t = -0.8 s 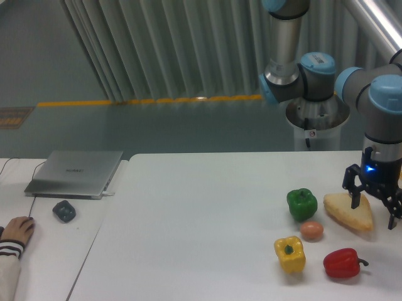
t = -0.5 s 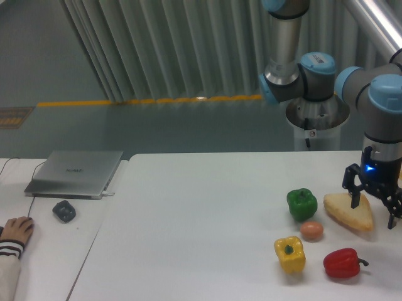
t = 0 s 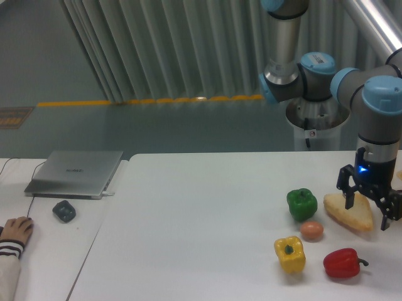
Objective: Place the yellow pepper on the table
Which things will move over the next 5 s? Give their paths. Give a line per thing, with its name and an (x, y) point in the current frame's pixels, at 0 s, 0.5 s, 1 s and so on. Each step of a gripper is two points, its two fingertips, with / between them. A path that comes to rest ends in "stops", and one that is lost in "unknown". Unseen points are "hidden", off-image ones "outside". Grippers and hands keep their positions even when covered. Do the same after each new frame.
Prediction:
gripper: (386, 228)/(351, 209) (385, 230)/(350, 211) (386, 230)/(351, 211) (387, 229)/(352, 210) (389, 228)/(353, 210) (388, 229)/(352, 210) (384, 229)/(346, 211) (364, 238)/(327, 220) (327, 256)/(298, 235) (312, 257)/(289, 235) (311, 258)/(288, 236)

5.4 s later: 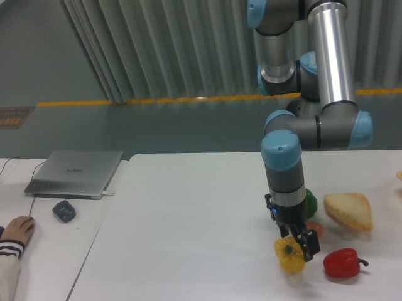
yellow bell pepper: (290, 255) (290, 253) (292, 249) (316, 231) (341, 213) (401, 187) hidden hidden hidden hidden hidden
gripper: (309, 261)/(286, 239) (304, 264)/(281, 242) (299, 258)/(287, 248) (314, 245)/(302, 236) (352, 220)/(341, 209) outside outside outside outside outside outside

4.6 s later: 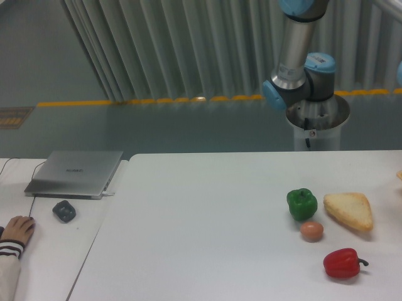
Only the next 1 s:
gripper: outside outside outside/(387, 195)

